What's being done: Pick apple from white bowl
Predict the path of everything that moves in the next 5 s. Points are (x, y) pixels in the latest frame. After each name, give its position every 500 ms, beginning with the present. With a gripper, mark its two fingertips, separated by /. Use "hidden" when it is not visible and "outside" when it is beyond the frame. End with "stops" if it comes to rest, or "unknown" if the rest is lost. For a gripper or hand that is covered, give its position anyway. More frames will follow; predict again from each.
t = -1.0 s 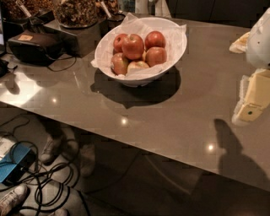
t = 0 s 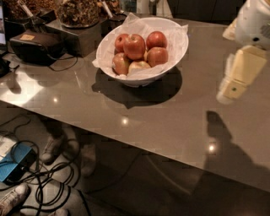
robot gripper: (224, 101)/(222, 88) (207, 84)/(205, 70) (196, 76)/(194, 63) (171, 59)/(170, 46) (158, 51)/(158, 39) (149, 46)/(149, 34) (138, 43)/(138, 31) (134, 45)/(136, 32) (132, 49)/(134, 37) (129, 53)/(132, 39) (127, 56)/(130, 42)

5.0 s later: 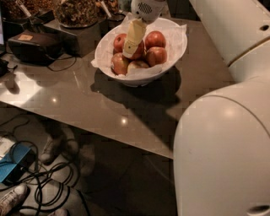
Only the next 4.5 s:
red apple: (133, 46) (133, 46) (133, 46) (133, 46) (132, 47) (132, 47) (130, 43) (127, 38) (121, 35) (116, 37)
robot gripper: (127, 56)/(130, 42) (126, 59)/(130, 45) (126, 62)/(130, 47) (126, 63)/(131, 49) (127, 61)/(132, 46) (127, 59)/(132, 44) (125, 55)/(130, 40) (122, 52)/(127, 36) (117, 53)/(121, 34) (113, 56)/(115, 36)

